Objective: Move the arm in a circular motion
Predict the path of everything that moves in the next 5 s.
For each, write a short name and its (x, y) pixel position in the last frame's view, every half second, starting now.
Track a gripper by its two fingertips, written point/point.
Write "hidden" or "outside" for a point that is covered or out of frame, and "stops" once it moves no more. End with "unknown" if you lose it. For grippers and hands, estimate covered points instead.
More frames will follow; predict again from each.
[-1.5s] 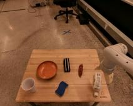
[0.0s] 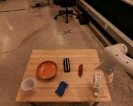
robot gripper: (95, 69)/(110, 83) (94, 68)/(109, 81) (86, 64)/(101, 75) (72, 62)/(86, 71) (59, 65)/(74, 72) (53, 78)/(75, 81) (81, 74)/(103, 84) (99, 69)/(119, 81) (92, 64)/(109, 74) (78, 67)/(96, 74) (64, 69)/(82, 74)

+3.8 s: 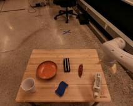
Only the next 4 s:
robot gripper: (97, 64)/(114, 74) (84, 66)/(101, 74) (70, 68)/(88, 74) (56, 70)/(75, 74) (72, 74)/(91, 80) (88, 70)/(107, 79) (84, 62)/(99, 70) (75, 60)/(90, 67) (68, 60)/(83, 66)

